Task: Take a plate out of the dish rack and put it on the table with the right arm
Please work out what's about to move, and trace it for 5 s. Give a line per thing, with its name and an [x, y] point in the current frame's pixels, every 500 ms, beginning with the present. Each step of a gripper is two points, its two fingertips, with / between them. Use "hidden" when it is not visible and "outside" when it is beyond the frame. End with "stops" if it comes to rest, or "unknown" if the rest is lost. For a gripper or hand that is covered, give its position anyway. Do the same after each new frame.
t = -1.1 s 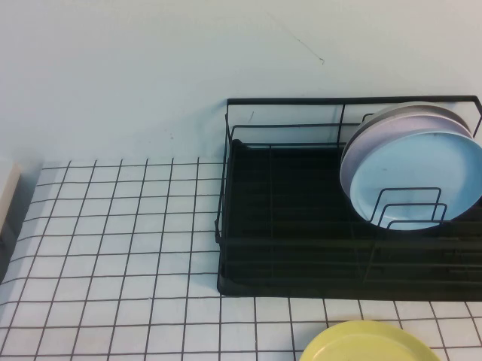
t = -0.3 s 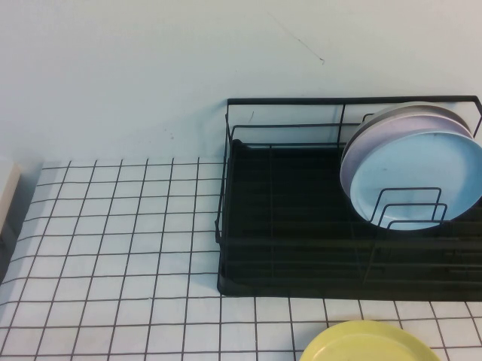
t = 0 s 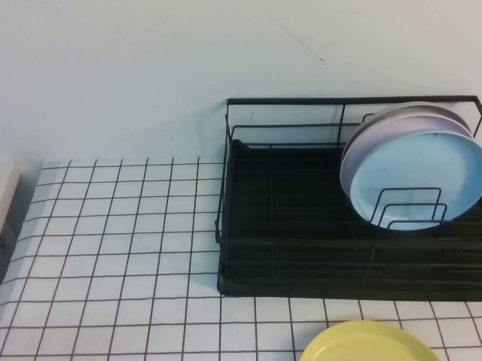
light blue plate: [417, 181] [417, 181] [417, 181] [417, 181] [417, 181] [417, 181] [416, 192] [410, 244] [404, 297] [384, 348] [374, 356]
right gripper: outside outside outside outside outside [458, 157]/[467, 130] [456, 172]/[461, 167] [465, 222]/[470, 222] [474, 272]/[478, 277] [447, 341]/[451, 347] [447, 343]/[455, 356]

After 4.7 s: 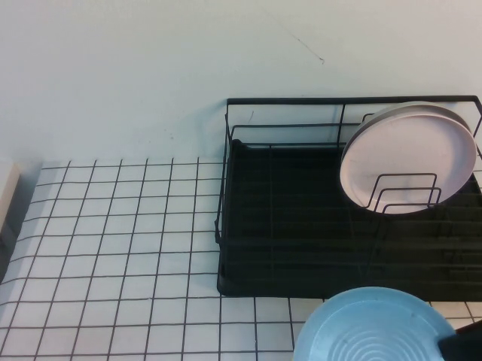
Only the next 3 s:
light blue plate: [377, 351] [372, 359] stops
right gripper: [438, 344]/[442, 350] [453, 342]/[463, 359] outside outside outside outside outside

